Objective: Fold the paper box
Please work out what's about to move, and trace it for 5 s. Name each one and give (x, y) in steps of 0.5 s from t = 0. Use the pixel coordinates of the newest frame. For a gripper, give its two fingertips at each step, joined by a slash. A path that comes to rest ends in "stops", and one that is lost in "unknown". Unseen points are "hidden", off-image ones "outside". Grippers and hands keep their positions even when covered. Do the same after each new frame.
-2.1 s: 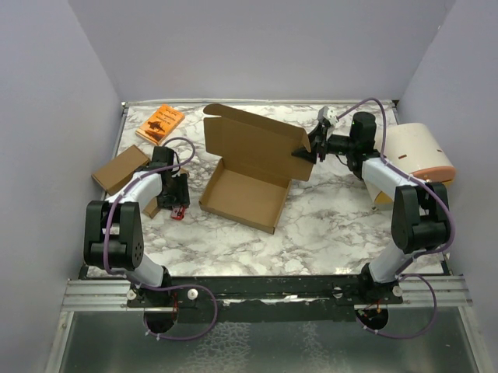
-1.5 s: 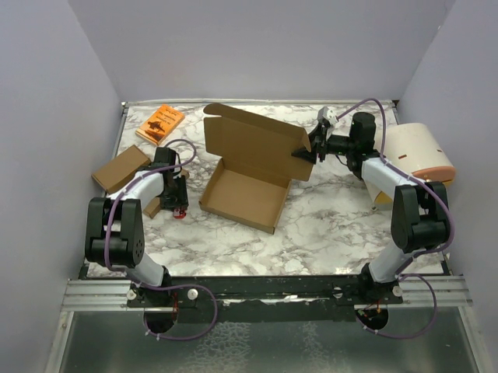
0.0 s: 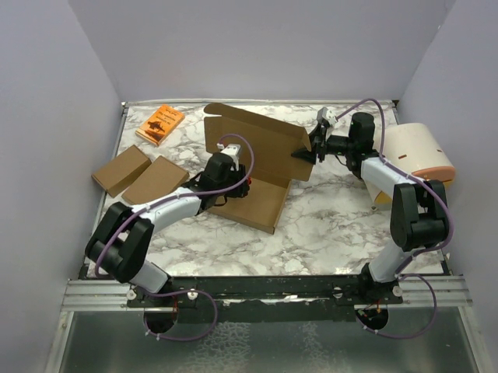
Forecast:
brown cardboard box with flapped lid: (251, 167) (251, 167) (251, 167) (251, 167) (252, 167) (253, 166) (254, 166) (255, 164) (254, 157) (246, 143) (252, 146)
small red toy car: (246, 180) hidden (247, 193) (247, 192) (247, 192) (248, 193) (250, 194) (252, 193) (252, 185) (246, 185) (252, 188)
robot's left gripper: (239, 186)/(248, 187) (241, 189)/(253, 191) (227, 169)/(251, 176) (187, 141)/(207, 150) (199, 123)/(206, 136) (215, 129)/(217, 136) (217, 133)/(217, 134) (215, 137)/(215, 137) (213, 125)/(213, 125) (205, 118)/(206, 118) (209, 121)/(209, 121)
robot's right gripper: (292, 153)/(294, 145) (292, 153)/(294, 145) (292, 154)/(294, 146) (292, 153)/(293, 146) (292, 154)/(293, 147) (292, 153)/(293, 147) (292, 155)/(294, 145) (304, 148)/(305, 143) (304, 135)/(305, 134) (290, 121)/(291, 120) (286, 113)/(287, 113)

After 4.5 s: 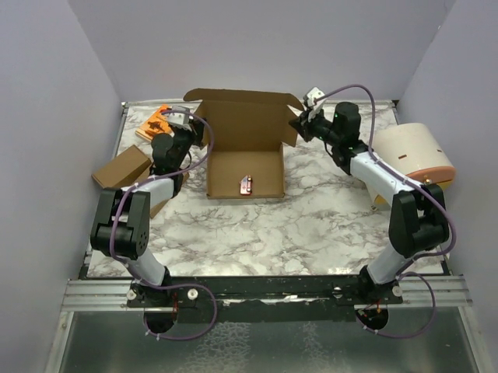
brown cardboard box with flapped lid: (246, 143) (252, 147) (258, 150) (259, 156) (259, 162) (258, 166) (258, 160) (254, 150) (253, 151) (254, 156) (255, 160)
small red toy car: (246, 185) (252, 188) (259, 192) (260, 196) (259, 201) (257, 205) (259, 198) (255, 186) (253, 186) (253, 187) (255, 190)
robot's left gripper: (205, 118)/(206, 118) (209, 121)/(209, 121) (218, 131)/(218, 131) (221, 137)/(221, 137) (220, 143)/(220, 143) (219, 147)/(219, 147) (218, 138)/(218, 138) (218, 122)/(218, 122) (217, 129)/(217, 129) (217, 134)/(217, 134) (219, 137)/(219, 137)
robot's right gripper: (289, 121)/(290, 120) (286, 113)/(287, 113) (293, 124)/(294, 124) (297, 132)/(298, 132) (297, 137)/(298, 137) (297, 142)/(299, 142) (293, 135)/(294, 134) (288, 122)/(292, 121) (287, 131)/(291, 131) (285, 135)/(291, 134) (287, 143)/(293, 141)

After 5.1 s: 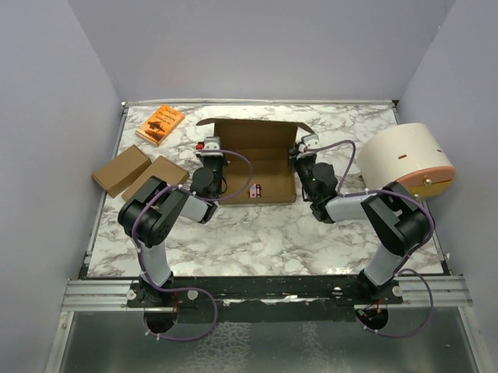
brown cardboard box with flapped lid: (255, 161) (257, 167) (257, 171) (258, 175) (258, 178) (258, 179) (258, 179) (259, 179) (260, 180) (260, 183) (260, 185)
robot's left gripper: (219, 138)/(219, 138) (220, 145)/(221, 145) (216, 156)/(225, 157) (225, 169)/(240, 176) (233, 129)/(245, 136) (236, 150)/(242, 150) (237, 163)/(242, 164) (238, 168)/(243, 168) (240, 171)/(245, 171) (241, 178)/(245, 178) (236, 164)/(244, 164)
robot's right gripper: (287, 144)/(293, 143) (288, 149)/(293, 147) (288, 154)/(293, 152) (288, 154)/(294, 152) (288, 154)/(294, 152) (284, 159)/(297, 153) (287, 176)/(308, 157) (302, 207)/(310, 181) (301, 226)/(299, 216) (294, 225)/(291, 219) (273, 241)/(271, 237)

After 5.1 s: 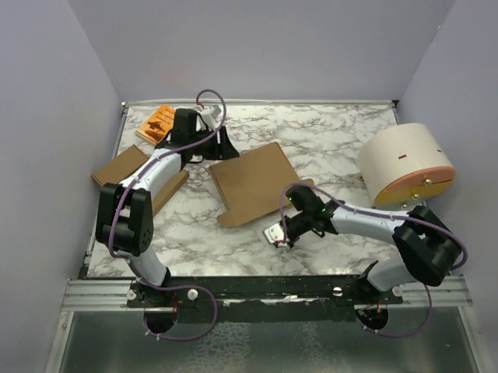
robot's left gripper: (229, 154)/(239, 155) (217, 148)/(228, 146) (220, 156)/(229, 155) (223, 161)/(232, 159) (229, 164)/(237, 163) (228, 159)/(237, 158) (230, 151)/(239, 149) (231, 149)/(239, 147) (219, 132)/(228, 132) (219, 139)/(228, 139) (225, 138)/(233, 138)
robot's right gripper: (269, 242)/(268, 240) (249, 238)/(249, 237) (248, 225)/(248, 224) (245, 211)/(245, 211) (248, 208)/(248, 207) (262, 218)/(262, 217) (279, 212)/(279, 211) (269, 198)/(269, 197) (278, 182)/(280, 170) (296, 180)/(296, 179) (296, 187)/(297, 185)

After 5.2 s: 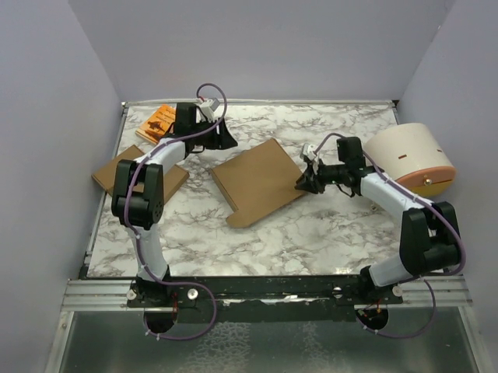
robot's left gripper: (227, 143)/(236, 143) (208, 148)/(223, 149) (206, 176)/(221, 170) (220, 189)/(232, 181) (219, 190)/(232, 182) (206, 178)/(224, 174) (207, 188)/(223, 183) (211, 192)/(226, 186) (215, 193)/(229, 184) (220, 195)/(233, 186) (224, 192)/(237, 183)
robot's right gripper: (296, 186)/(297, 182) (286, 165)/(292, 158) (288, 159)/(291, 157) (289, 158)/(291, 157) (288, 157)/(293, 155) (283, 138)/(294, 125) (278, 141)/(285, 135) (278, 146)/(281, 145) (282, 145)/(283, 146) (287, 145)/(288, 145) (288, 145)/(289, 146)

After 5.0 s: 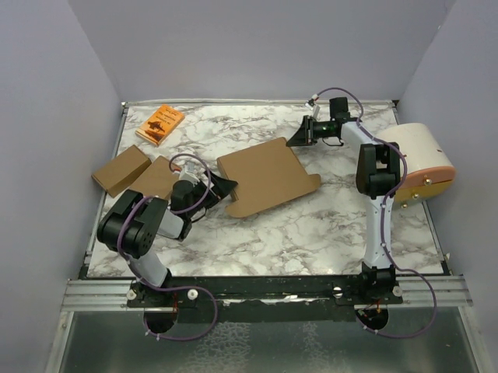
brown cardboard box with flapped lid: (267, 178) (268, 177) (268, 177) (268, 176) (266, 173) (258, 162) (251, 152) (251, 153) (251, 153) (252, 148) (255, 139)
robot's left gripper: (224, 192)/(237, 182) (228, 190)/(238, 180) (235, 189)/(242, 178) (235, 186)/(240, 178) (233, 181)/(238, 173) (229, 163)/(233, 150) (223, 163)/(226, 147) (225, 165)/(227, 149) (224, 164)/(227, 149) (216, 158)/(218, 135) (188, 158)/(192, 138)
robot's right gripper: (288, 145)/(289, 146) (289, 145)/(291, 146) (289, 146)/(291, 146) (290, 146)/(295, 147) (300, 127)/(308, 119) (284, 179)/(282, 150) (266, 185)/(265, 156) (258, 174)/(259, 147) (256, 168)/(257, 152) (252, 163)/(255, 146) (257, 143)/(264, 127)

